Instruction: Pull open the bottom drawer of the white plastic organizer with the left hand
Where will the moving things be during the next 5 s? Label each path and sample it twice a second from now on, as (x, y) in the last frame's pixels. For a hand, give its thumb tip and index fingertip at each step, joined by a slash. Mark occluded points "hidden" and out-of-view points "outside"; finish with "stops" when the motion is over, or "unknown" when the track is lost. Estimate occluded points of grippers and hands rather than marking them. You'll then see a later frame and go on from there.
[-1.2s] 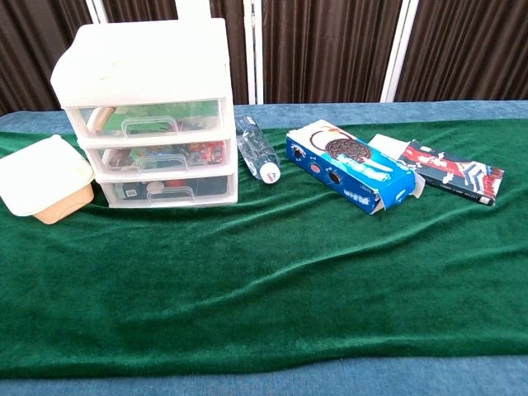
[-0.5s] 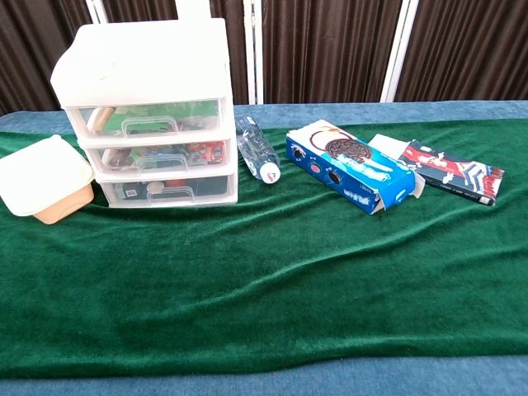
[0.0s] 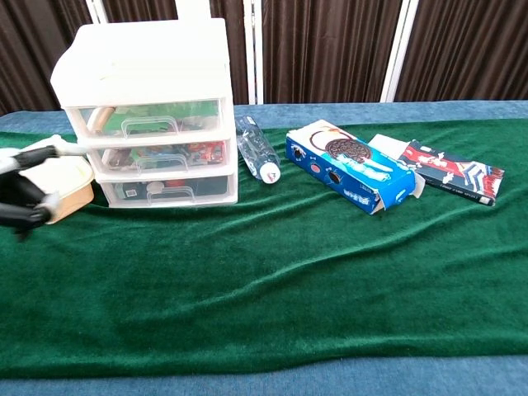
clear plastic drawer with colorful items: (160, 152) (160, 152) (160, 152) (161, 151) (161, 151) (164, 150) (165, 152) (166, 157) stops
left robot hand: (58, 194)/(87, 150) (122, 192)/(148, 165) (149, 191)/(171, 170) (161, 188)/(182, 170) (167, 188)/(188, 171) (170, 189)/(191, 170) (172, 194)/(193, 173) (171, 203)/(195, 180) (167, 209)/(195, 189) (154, 205)/(186, 177) (139, 200)/(174, 160)

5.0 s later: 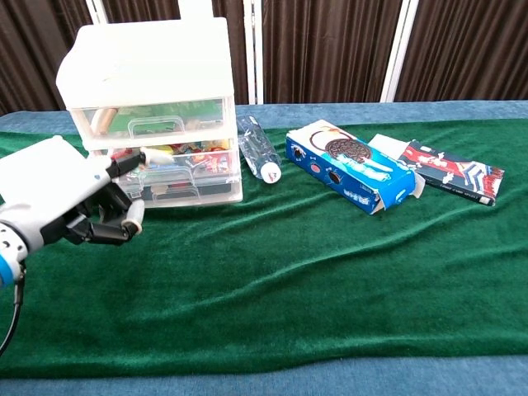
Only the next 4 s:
clear plastic drawer with colorful items: (166, 161) (166, 161) (166, 161) (166, 162) (167, 170) (168, 175) (171, 178) (170, 181) (167, 181)
left robot hand: (139, 200)/(174, 160) (113, 167)/(143, 126) (116, 175)/(142, 144) (122, 183)/(148, 161) (126, 188)/(157, 181) (128, 198)/(159, 191) (129, 202)/(162, 195) (127, 202)/(159, 174) (123, 203)/(149, 142)

